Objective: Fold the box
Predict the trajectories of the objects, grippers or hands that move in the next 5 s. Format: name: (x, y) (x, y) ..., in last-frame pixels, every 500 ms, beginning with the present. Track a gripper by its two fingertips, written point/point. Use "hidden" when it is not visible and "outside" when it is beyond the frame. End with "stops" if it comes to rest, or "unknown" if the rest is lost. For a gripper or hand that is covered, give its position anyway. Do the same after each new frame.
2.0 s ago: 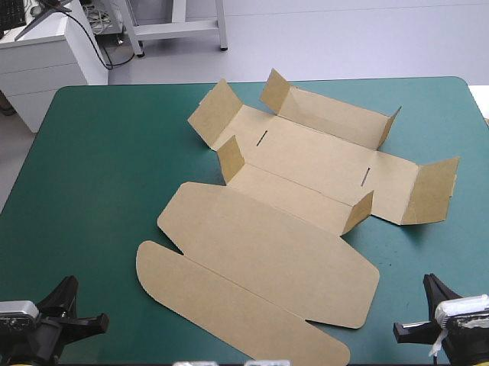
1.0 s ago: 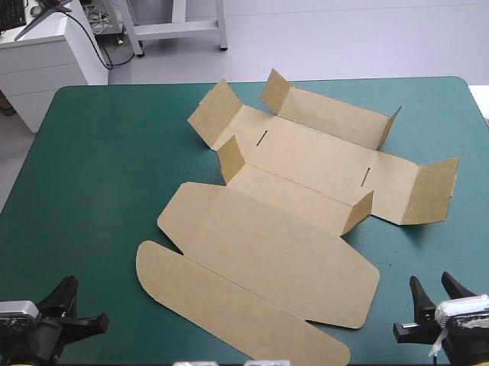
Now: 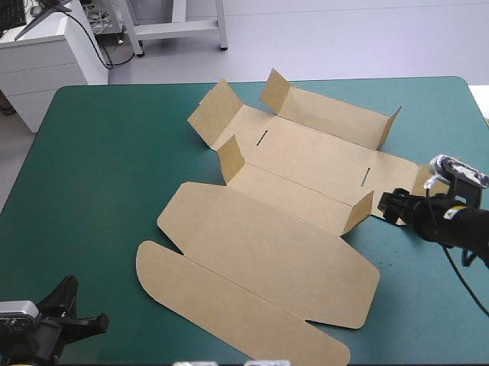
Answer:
brown cardboard box: (292, 218) (292, 218) (292, 218) (294, 219) (283, 220) (260, 224) (266, 239) (258, 242) (259, 237) stops
right gripper: (384, 207)/(400, 191) (374, 208)/(387, 196) (365, 209)/(374, 201) (361, 209)/(367, 205) (350, 194)/(354, 192) (314, 182)/(318, 179) (287, 173)/(290, 169) (267, 173)/(268, 169) (259, 171)/(259, 167) (267, 160)/(273, 139) (302, 137)/(320, 124)

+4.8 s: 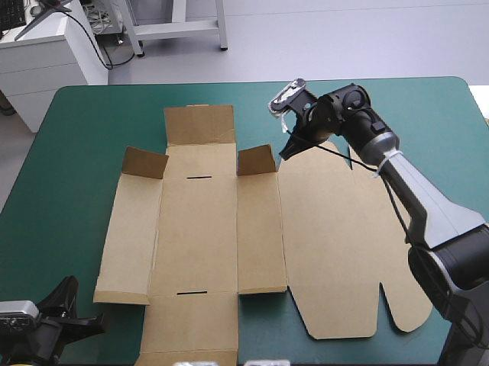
brown cardboard box: (260, 236) (260, 236) (260, 236) (260, 236) (260, 236) (260, 236) (260, 236) (262, 235) (256, 233) (244, 228) (239, 230)
left gripper: (67, 278)/(73, 277) (67, 278)/(74, 277) (56, 265)/(93, 262) (87, 240)/(114, 239) (107, 231)/(118, 231) (103, 239)/(120, 237) (128, 247)/(142, 244) (136, 258)/(144, 256) (130, 252)/(136, 250) (122, 210)/(128, 210) (135, 176)/(139, 178)
right gripper: (292, 137)/(306, 123) (324, 138)/(350, 128) (361, 199)/(390, 189) (387, 248)/(416, 240) (395, 267)/(426, 260) (397, 271)/(429, 265) (401, 276)/(413, 271) (402, 277)/(408, 273) (399, 286)/(406, 283) (398, 289)/(404, 286) (396, 290)/(402, 287)

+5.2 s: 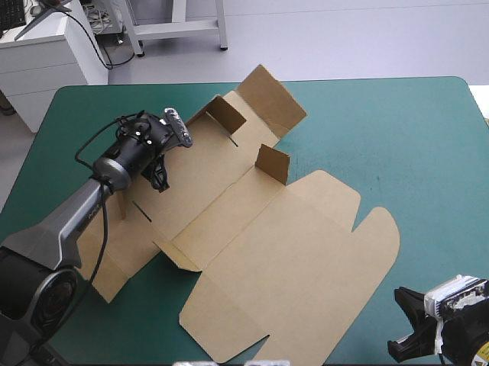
brown cardboard box: (240, 233) (259, 241) (263, 253) (266, 260) (266, 260) (266, 261) stops
left gripper: (147, 168)/(151, 171) (198, 154)/(200, 160) (207, 154)/(208, 160) (212, 162)/(212, 168) (212, 164)/(212, 170) stops
right gripper: (395, 290)/(401, 287) (395, 290)/(401, 287) (395, 290)/(401, 287) (390, 290)/(396, 287) (379, 290)/(384, 287) (369, 273)/(374, 269) (365, 188)/(370, 184) (365, 144)/(368, 139) (368, 150)/(370, 145) (367, 171)/(370, 165) (361, 193)/(363, 188)

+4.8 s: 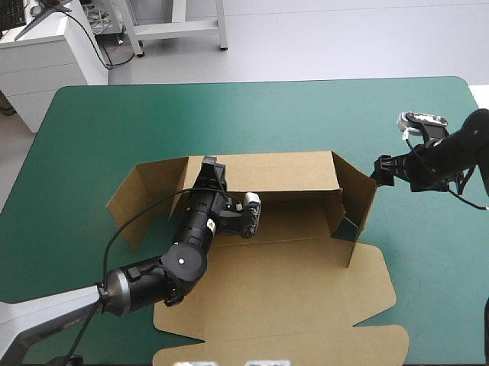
brown cardboard box: (263, 262) (262, 263) (261, 263) (261, 263) (260, 263) (260, 262) (260, 260) (262, 256) (264, 242) (267, 226) (268, 212)
left gripper: (212, 166)/(212, 172) (212, 166)/(212, 172) (212, 166)/(212, 172) (212, 166)/(212, 172) (212, 166)/(212, 172) (212, 166)/(212, 172) (213, 164)/(213, 176) (220, 157)/(214, 190) (215, 154)/(209, 196) (208, 151)/(204, 201) (192, 144)/(188, 195)
right gripper: (368, 182)/(371, 177) (354, 206)/(355, 200) (338, 226)/(339, 220) (320, 223)/(322, 218) (307, 219)/(313, 214) (316, 211)/(328, 204) (323, 204)/(338, 196) (328, 199)/(335, 195) (327, 183)/(333, 180) (326, 166)/(332, 162) (324, 150)/(331, 147)

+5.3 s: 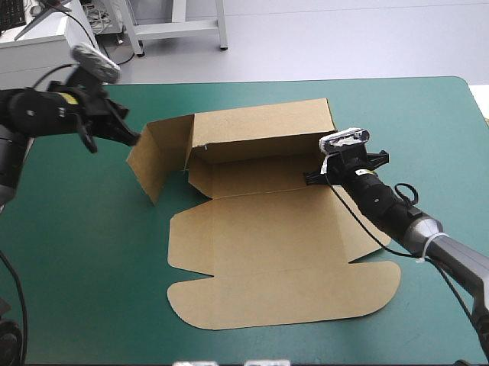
brown cardboard box: (265, 215) (261, 218) (256, 225) (262, 237) (268, 249) (273, 257) stops
left gripper: (126, 111)/(115, 127) (52, 129)/(55, 134) (60, 146)/(63, 151) (59, 143)/(62, 148) (58, 141)/(62, 146) (58, 139)/(62, 144) (58, 138)/(61, 144) stops
right gripper: (322, 152)/(329, 149) (321, 154)/(327, 151) (319, 157)/(324, 153) (328, 167)/(334, 164) (337, 177)/(343, 174) (337, 180)/(342, 178) (331, 175)/(336, 173) (328, 165)/(337, 163) (327, 151)/(341, 149) (326, 148)/(345, 145) (324, 161)/(348, 155)

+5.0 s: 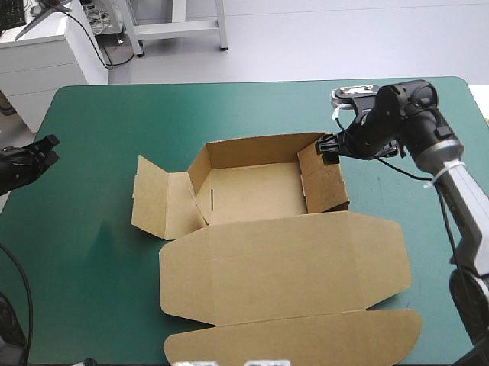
brown cardboard box: (277, 255) (281, 243) (285, 231) (289, 220) (274, 216) stops
left gripper: (55, 136)/(59, 142) (56, 136)/(59, 142) (56, 137)/(60, 142) (57, 137)/(61, 143) (77, 147)/(79, 153) (120, 147)/(121, 152) (167, 144)/(167, 150) (175, 135)/(176, 141) (182, 134)/(183, 140) (196, 146)/(197, 152) (209, 159)/(209, 165)
right gripper: (324, 162)/(348, 155) (338, 154)/(356, 149) (353, 147)/(365, 144) (367, 140)/(373, 138) (363, 136)/(369, 134) (350, 135)/(356, 133) (335, 135)/(341, 133) (334, 134)/(340, 132) (335, 135)/(341, 132) (332, 134)/(338, 131) (327, 132)/(333, 130)

